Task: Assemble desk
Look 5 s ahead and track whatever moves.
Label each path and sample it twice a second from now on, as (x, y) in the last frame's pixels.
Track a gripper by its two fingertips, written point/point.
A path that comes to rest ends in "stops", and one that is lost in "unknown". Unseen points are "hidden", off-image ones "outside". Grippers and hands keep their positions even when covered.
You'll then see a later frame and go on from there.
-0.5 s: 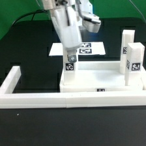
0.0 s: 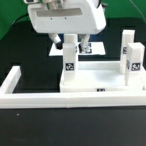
white square desk leg: (69, 64) (68, 64) (66, 64) (66, 64) (68, 66) (70, 66) (71, 67) (71, 66) (71, 66) (71, 66) (70, 67)
gripper: (62, 49)/(82, 51) (55, 53)/(81, 51) (60, 52)/(73, 52) (63, 50)/(70, 53) (70, 52)/(71, 56) (61, 52)/(80, 55) (64, 57)/(91, 55) (64, 56)/(86, 56) (68, 55)/(77, 57) (75, 54)/(75, 59) (73, 55)/(71, 60)

